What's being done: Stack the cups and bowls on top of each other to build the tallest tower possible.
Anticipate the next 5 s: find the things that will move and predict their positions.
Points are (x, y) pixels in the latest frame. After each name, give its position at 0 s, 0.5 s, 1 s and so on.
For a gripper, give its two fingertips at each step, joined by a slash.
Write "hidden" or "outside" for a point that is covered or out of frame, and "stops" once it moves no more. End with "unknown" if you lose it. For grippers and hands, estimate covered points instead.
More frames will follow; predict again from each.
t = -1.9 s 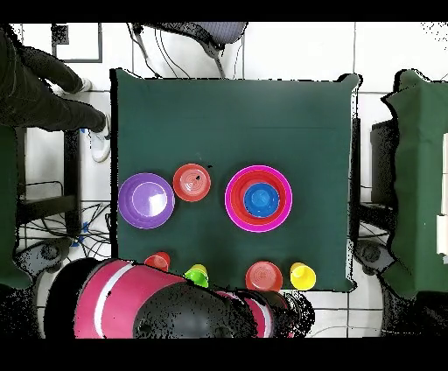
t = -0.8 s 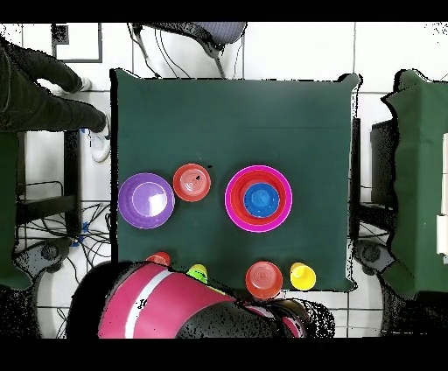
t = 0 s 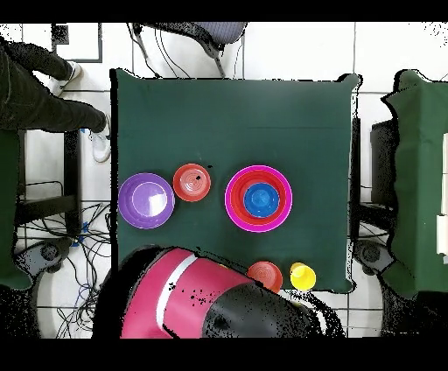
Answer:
gripper: (226, 299)/(236, 291) (221, 294)/(232, 286) (213, 290)/(224, 282) (207, 290)/(218, 282) (201, 290)/(212, 282) (201, 283)/(212, 276) (200, 277)/(212, 269) (200, 277)/(211, 269) (199, 277)/(209, 269) (200, 273)/(210, 265) (201, 270)/(210, 262)

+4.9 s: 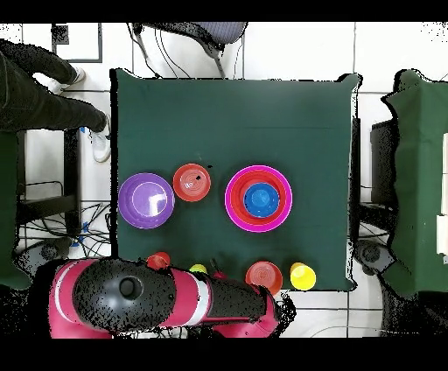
green and yellow nested cups: (197, 277) (198, 276) (199, 275) (202, 277) hidden (242, 293) (249, 285) (257, 272) (263, 260) (272, 248) (280, 242)
gripper: (201, 270)/(210, 262) (205, 268)/(206, 267) (205, 268)/(205, 268) (210, 276)/(210, 275) (232, 298)/(232, 298) (244, 293)/(244, 293) (255, 280)/(255, 280) (261, 268)/(261, 268) (269, 253)/(269, 253) (278, 241)/(278, 241) (287, 233)/(287, 233)

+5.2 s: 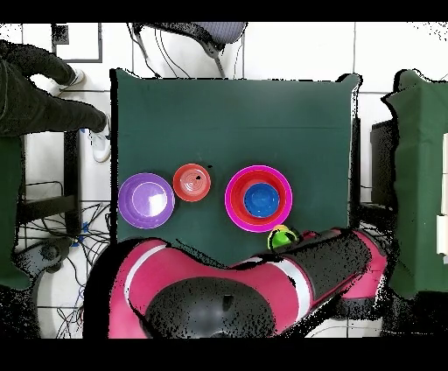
green and yellow nested cups: (283, 240) (284, 239) (285, 239) (285, 238) (286, 238) (287, 238) (288, 237) (286, 235) (286, 230) stops
gripper: (289, 231)/(289, 231) (290, 231)/(290, 231) (290, 231)/(290, 231) (291, 230)/(291, 230) (291, 230)/(291, 230) (292, 229)/(292, 229) (293, 228)/(293, 228) (292, 226)/(292, 226) (291, 221)/(291, 221) stops

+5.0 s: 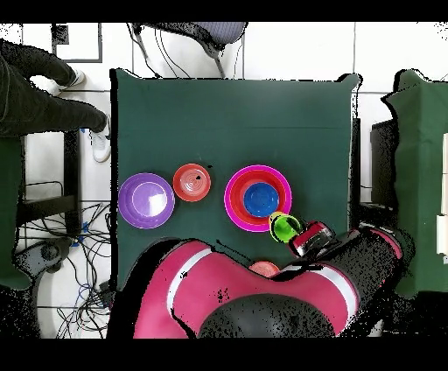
green and yellow nested cups: (285, 227) (283, 223) (276, 218) (274, 213) (272, 209) (271, 207) (270, 208) (268, 211) (266, 215) (264, 216) (261, 214)
small blue bowl: (261, 200) (260, 199) (260, 199) (260, 199) (260, 199) (260, 199) (260, 199) (260, 199) (260, 201) (259, 208) (257, 208)
gripper: (291, 219)/(291, 218) (290, 215)/(290, 215) (284, 209)/(284, 209) (279, 205)/(279, 205) (279, 200)/(279, 200) (278, 199)/(278, 199) (277, 199)/(278, 199) (275, 201)/(275, 201) (272, 206)/(272, 206) (270, 208)/(270, 208) (266, 206)/(266, 206)

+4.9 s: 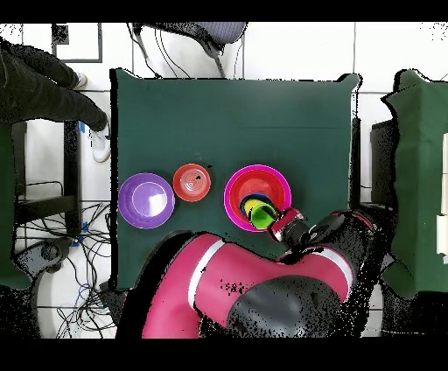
small blue bowl: (256, 209) (258, 204) (259, 202) (258, 202) (258, 202) (267, 203) (267, 203) (264, 204) (259, 205) stops
gripper: (266, 207)/(266, 206) (266, 202)/(266, 202) (270, 201)/(271, 201) (271, 201)/(271, 201) (267, 201)/(270, 198) (269, 210)/(276, 200) (269, 211)/(277, 201) (269, 211)/(276, 200) (265, 211)/(273, 200) stops

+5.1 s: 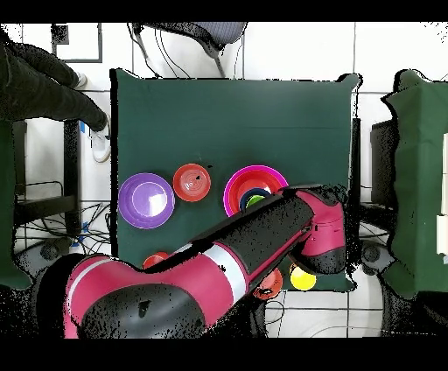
gripper: (265, 209)/(273, 198) (270, 213)/(278, 201) (283, 218)/(291, 206) (289, 220)/(297, 207) (297, 222)/(306, 210) (303, 224)/(313, 212) (305, 223)/(315, 211) (304, 221)/(313, 209) stops

